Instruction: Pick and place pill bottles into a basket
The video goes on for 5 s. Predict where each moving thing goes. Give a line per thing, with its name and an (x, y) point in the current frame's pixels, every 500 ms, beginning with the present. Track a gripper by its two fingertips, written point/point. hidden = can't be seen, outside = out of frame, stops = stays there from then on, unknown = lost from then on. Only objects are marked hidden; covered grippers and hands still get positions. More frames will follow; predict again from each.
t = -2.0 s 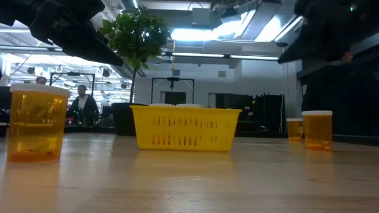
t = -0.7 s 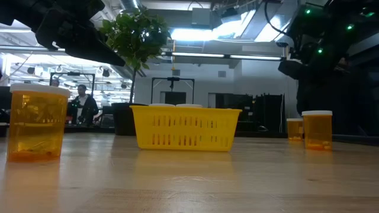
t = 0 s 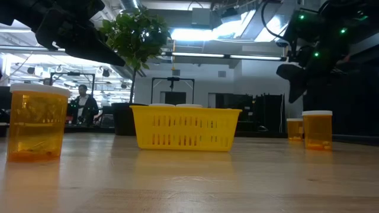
amber pill bottle with white cap: (296, 130) (295, 130) (295, 130) (294, 130) (294, 130) (294, 130) (294, 130) (293, 130) (282, 121) (267, 110) (248, 80)
robot's right gripper: (293, 102)/(308, 102) (293, 104)/(313, 103) (291, 118)/(310, 117) (289, 121)/(308, 120) (287, 124)/(305, 123) (285, 129)/(303, 127) (286, 124)/(303, 123) (289, 124)/(302, 124) (287, 125)/(299, 124) (264, 103)/(274, 106) (249, 73)/(253, 80)

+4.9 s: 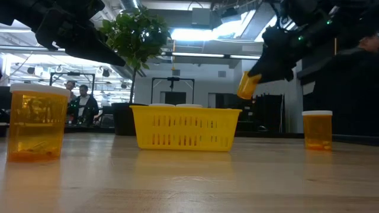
amber pill bottle with white cap: (249, 85) (243, 59) (236, 48) (222, 68) (223, 86) (227, 104) (221, 98) (217, 95) (220, 105) (223, 110) (224, 110)
yellow plastic basket: (185, 128) (185, 128) (185, 128) (185, 128) (191, 122) (198, 114) (193, 129) (192, 129) (194, 129) (196, 129) (198, 129)
amber pill bottle with white cap: (162, 125) (162, 125) (162, 125) (162, 125) (166, 114) (171, 99) (173, 125) (172, 125) (172, 125) (174, 124) (176, 124)
amber pill bottle with white cap: (189, 125) (189, 125) (189, 125) (189, 125) (191, 119) (193, 111) (197, 125) stops
robot's right gripper: (249, 76)/(254, 82) (247, 48)/(245, 58) (243, 32)/(238, 45) (226, 61)/(224, 69) (226, 76)/(224, 82) (224, 97)/(224, 99) (217, 92)/(216, 94) (212, 85)/(212, 88) (214, 100)/(214, 100) (217, 104)/(218, 104) (220, 105)/(220, 107)

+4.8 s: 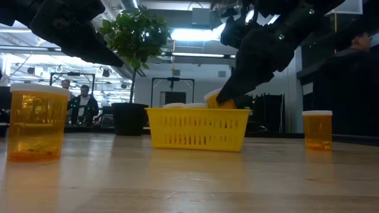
amber pill bottle with white cap: (223, 109) (224, 111) (222, 123) stops
robot's right gripper: (219, 104)/(219, 106) (220, 107)/(220, 108) (220, 104)/(220, 105) (224, 99)/(224, 100) (239, 84)/(237, 86) (272, 67)/(271, 67) (316, 67)/(316, 67) (331, 68)/(330, 69) (343, 92)/(336, 97) (339, 108)/(332, 109) (332, 122)/(327, 122)

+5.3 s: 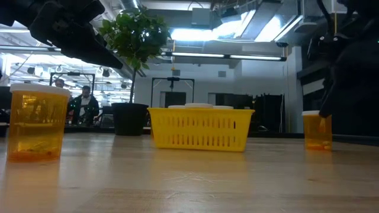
amber pill bottle with white cap: (317, 130) (317, 130) (317, 130) (317, 130) (299, 101) (279, 68) (263, 44) (245, 56) (234, 73) (232, 90) (231, 109)
robot's right gripper: (323, 119)/(319, 119) (315, 125)/(314, 124) (315, 125)/(314, 124) (316, 125)/(315, 125) (312, 118)/(311, 120) (276, 52)/(272, 63) (264, 27)/(259, 44) (249, 38)/(244, 52) (233, 67)/(230, 72) (234, 87)/(230, 88) (230, 106)/(227, 104)

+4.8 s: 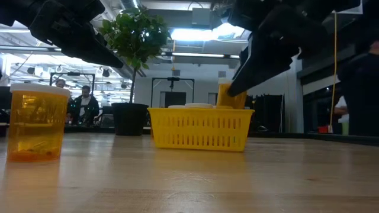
amber pill bottle with white cap: (231, 105) (231, 113) (230, 115) (228, 122) (226, 126) stops
robot's right gripper: (231, 99)/(228, 98) (230, 109)/(227, 107) (230, 108)/(227, 107) (230, 110)/(227, 109) (231, 112)/(227, 110) (230, 88)/(226, 92) (220, 56)/(218, 61) (213, 85)/(213, 85) (205, 102)/(205, 102) (196, 111)/(196, 111) (196, 111)/(196, 111)

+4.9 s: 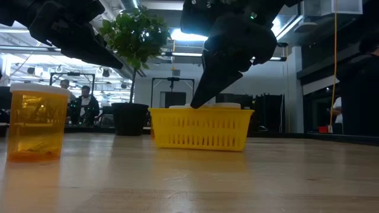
robot's right gripper: (196, 111)/(196, 111) (198, 111)/(198, 111) (200, 111)/(200, 111) (202, 112)/(202, 112) (198, 104)/(198, 104) (193, 69)/(193, 69) (202, 56)/(202, 56) (227, 51)/(227, 51) (240, 40)/(240, 40) stops

